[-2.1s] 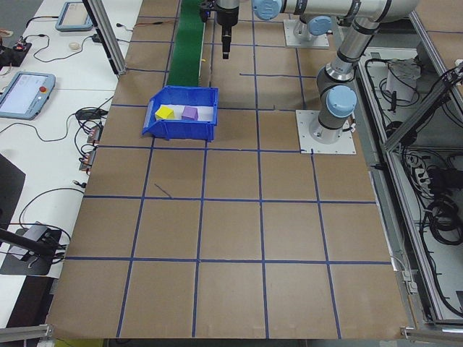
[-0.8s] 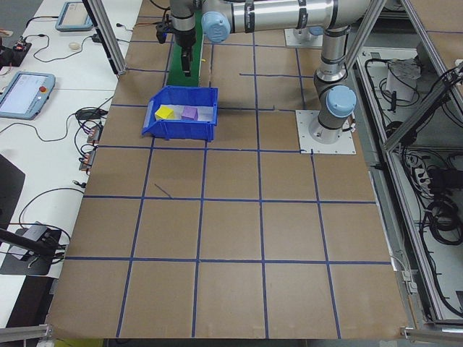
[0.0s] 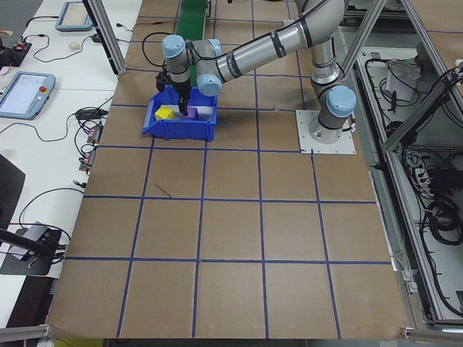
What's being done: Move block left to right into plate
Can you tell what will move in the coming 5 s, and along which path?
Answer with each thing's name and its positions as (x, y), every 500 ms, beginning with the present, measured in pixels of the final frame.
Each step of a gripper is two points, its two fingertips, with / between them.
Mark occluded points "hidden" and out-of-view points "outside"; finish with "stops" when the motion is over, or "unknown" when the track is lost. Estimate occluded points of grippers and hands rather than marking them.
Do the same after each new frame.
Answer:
purple block: (190, 114) (190, 114) (187, 104) (184, 89) (181, 74) (182, 74) (183, 74) hidden hidden hidden hidden
robot's left gripper: (185, 114)/(188, 99) (187, 118)/(188, 111) (186, 113)/(187, 107) (179, 88)/(180, 82) (175, 64)/(176, 58) (180, 77)/(181, 64) (180, 75)/(180, 61) (170, 77)/(173, 63) (164, 101)/(170, 87) (161, 113)/(170, 100) (161, 117)/(166, 110)
robot's right gripper: (229, 4)/outside (229, 4)/outside (229, 4)/outside (229, 4)/outside (228, 3)/outside (227, 3)/outside (224, 3)/outside (205, 6)/outside (185, 18)/(185, 12) (180, 30)/(182, 25) (181, 32)/(185, 28)

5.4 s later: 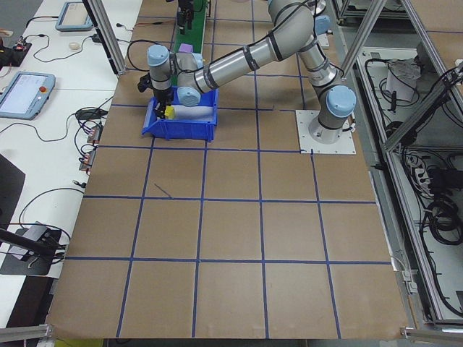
yellow block: (166, 113) (173, 93) (181, 74) (184, 66) (182, 71) (180, 76) (181, 71) (181, 66) (182, 62) (183, 57) (183, 53)
robot's left gripper: (163, 116)/(167, 111) (168, 96)/(171, 90) (181, 70)/(182, 65) (182, 69)/(183, 63) (178, 75)/(180, 64) (178, 77)/(180, 64) (183, 68)/(185, 55) (204, 59)/(205, 46) (217, 52)/(218, 39) (220, 53)/(222, 39) (220, 53)/(223, 38)
robot's right gripper: (183, 34)/(189, 30) (183, 35)/(190, 31) (183, 35)/(190, 31) (183, 38)/(188, 35) (184, 39)/(185, 38) (185, 9)/(185, 7) outside outside outside outside (206, 1)/outside

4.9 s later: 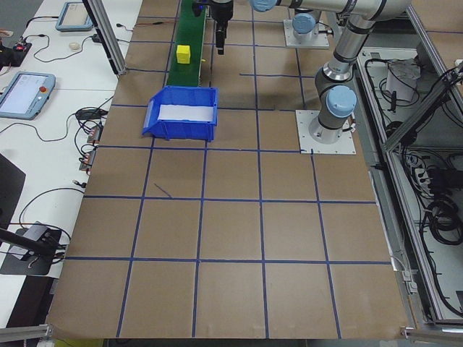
yellow block: (183, 54) (184, 50) (185, 46) (186, 42) (186, 38) (187, 33) (189, 22) (190, 14) hidden hidden hidden
robot's right gripper: outside (197, 12)/(200, 5) (186, 21)/(190, 16) (184, 27)/(189, 24) (183, 30)/(188, 27) (185, 34)/(189, 32) (187, 37)/(189, 34) (194, 10)/(193, 5) outside outside outside

